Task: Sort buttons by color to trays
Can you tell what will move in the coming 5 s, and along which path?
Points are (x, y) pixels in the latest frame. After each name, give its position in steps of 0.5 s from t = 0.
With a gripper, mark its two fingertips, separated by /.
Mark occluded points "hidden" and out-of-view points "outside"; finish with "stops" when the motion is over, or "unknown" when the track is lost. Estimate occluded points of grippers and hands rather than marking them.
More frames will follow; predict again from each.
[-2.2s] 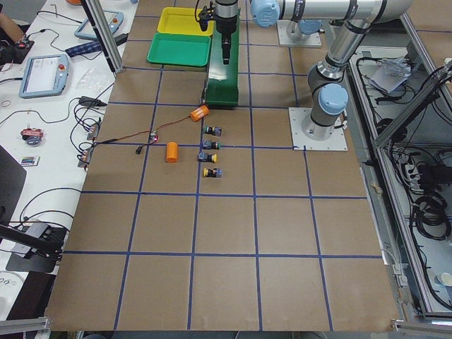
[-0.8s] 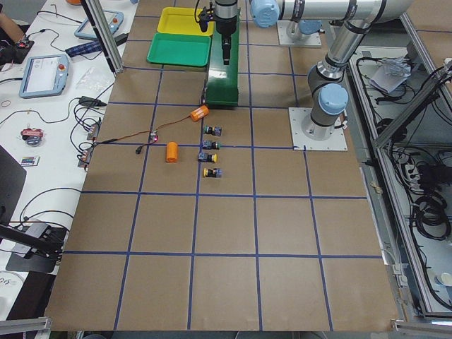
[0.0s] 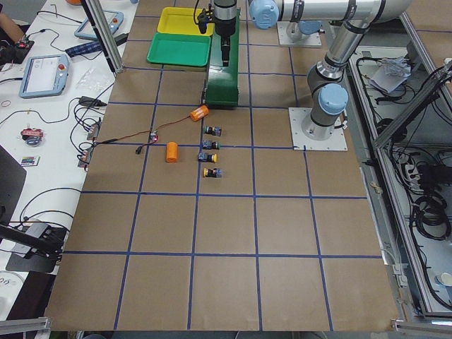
plain orange cylinder: (172, 152) (172, 152) (172, 152) (172, 152) (172, 152) (172, 152) (172, 152) (172, 152) (173, 147) (176, 128) (180, 109)
robot's left gripper: (226, 67)/(226, 53) (216, 85)/(215, 70) (198, 116)/(199, 99) (182, 141)/(185, 125) (174, 153)/(176, 136) (173, 156)/(176, 139) (170, 157)/(172, 141) (169, 158)/(172, 141) (170, 159)/(172, 142) (171, 157)/(173, 142) (175, 125)/(178, 111)

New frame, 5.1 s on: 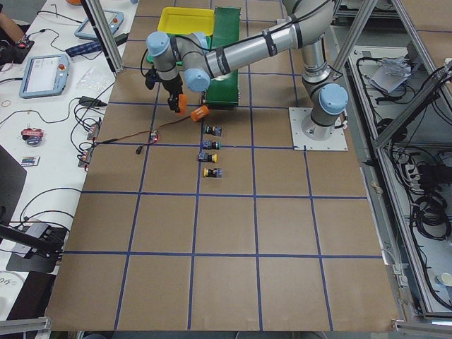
plain orange cylinder: (181, 105) (203, 84) (211, 84) (217, 87) (220, 88) (220, 86) (220, 84) (220, 83) hidden hidden hidden
robot's left gripper: (179, 112)/(182, 98) (201, 89)/(205, 76) (213, 93)/(217, 80) (216, 95)/(219, 82) (218, 95)/(221, 82) (213, 90)/(216, 75) (200, 96)/(202, 81) (192, 108)/(192, 93) (190, 116)/(188, 102) (197, 121)/(194, 108) (200, 122)/(196, 109)

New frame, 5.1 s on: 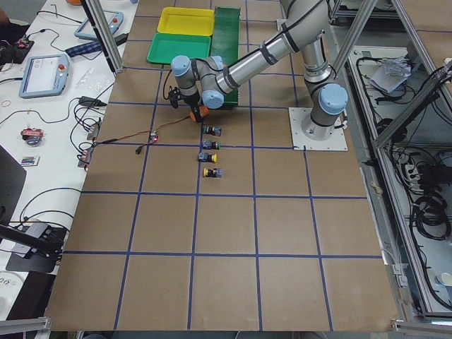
plain orange cylinder: hidden hidden hidden hidden hidden hidden (223, 57) (224, 54) (224, 52) (224, 49) (224, 47)
orange cylinder with white print: (199, 113) (197, 111) (196, 109) (196, 106) (206, 99) (215, 91) (220, 86) (220, 82) (221, 79) hidden hidden
robot's left gripper: (200, 122)/(196, 109) (199, 120)/(196, 112) (193, 121)/(190, 114) (200, 107)/(193, 101) (217, 95)/(208, 91) (225, 90)/(216, 87) (228, 89)/(213, 85) (220, 93)/(207, 82) (212, 114)/(206, 100) (210, 125)/(211, 109) (211, 131)/(216, 116)

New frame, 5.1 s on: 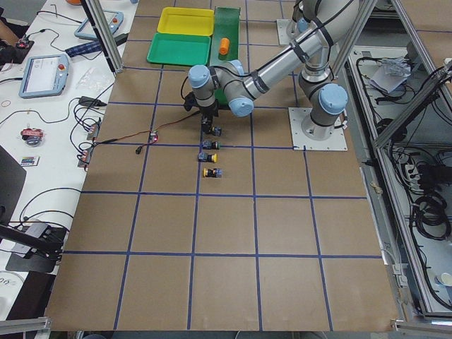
plain orange cylinder: (224, 46) (224, 44) (224, 42) (225, 39) hidden hidden hidden hidden hidden (225, 26) (225, 24)
orange cylinder with white print: hidden (222, 69) (222, 66) (222, 64) (223, 62) (223, 59) (223, 57) (223, 54) (223, 52) (223, 50) (224, 48)
green push button: (213, 131) (213, 131) (210, 127) (208, 108) (210, 97) (214, 93) (217, 88) hidden hidden hidden hidden
robot's left gripper: (211, 132)/(217, 117) (209, 137)/(215, 123) (209, 131)/(210, 126) (204, 114)/(205, 108) (210, 93)/(211, 88) (217, 94)/(217, 88) (213, 93)/(216, 79) (206, 111)/(207, 96) (206, 136)/(209, 121) (206, 147)/(210, 132) (207, 149)/(210, 136)

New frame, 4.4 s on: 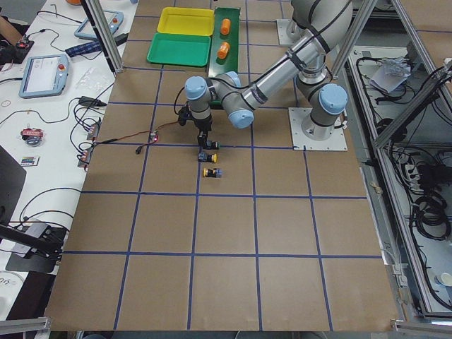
plain orange cylinder: (225, 26) (225, 24) (225, 23) (226, 20) (226, 18) (226, 16) (226, 14) (226, 12) (227, 10) stops
orange cylinder with white print: (223, 50) (224, 48) (224, 47) hidden hidden hidden hidden (225, 33) hidden hidden (225, 27)
green push button: hidden hidden (220, 75) (220, 72) (220, 70) hidden hidden hidden hidden hidden (221, 55)
green push button: (211, 145) (211, 145) (211, 137) (211, 114) (210, 91) (215, 88) (217, 89) (217, 91) (219, 89) hidden hidden
robot's left gripper: (206, 146)/(209, 131) (207, 149)/(210, 135) (206, 146)/(208, 139) (202, 128)/(203, 122) (205, 94)/(205, 88) (212, 91)/(213, 85) (214, 95)/(214, 88) (215, 96)/(215, 88) (209, 95)/(209, 80) (201, 124)/(203, 107) (199, 150)/(203, 133)
robot's right gripper: (216, 2)/outside (216, 2)/outside (216, 3)/outside (215, 3)/outside (215, 0)/outside outside outside outside stops

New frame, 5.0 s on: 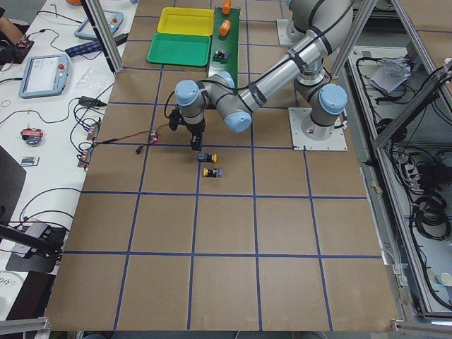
orange cylinder with white print: (225, 28) (225, 25) (225, 23) (225, 21) (225, 19) (226, 17) (226, 15) (226, 13) (227, 11) stops
green push button: (221, 55) (221, 53) (222, 51) hidden hidden hidden hidden hidden (222, 35) (222, 34) (222, 32)
yellow push button: (208, 157) (208, 157) (207, 150) (204, 126) (202, 105) (211, 97) (217, 90) (217, 89) (216, 88) (216, 86) (217, 83)
robot's left gripper: (199, 150)/(203, 133) (202, 162)/(206, 146) (204, 161)/(206, 153) (198, 144)/(200, 136) (200, 106)/(200, 99) (212, 96)/(213, 89) (214, 96)/(215, 90) (211, 98)/(213, 85) (202, 114)/(204, 98) (209, 151)/(212, 133) (209, 172)/(212, 155)
robot's right gripper: outside (209, 2)/outside (206, 8)/outside (207, 9)/(209, 1) (210, 15)/(211, 8) (212, 20)/(213, 13) (215, 25)/(216, 18) (219, 27)/(222, 21) (223, 30)/(226, 25) stops

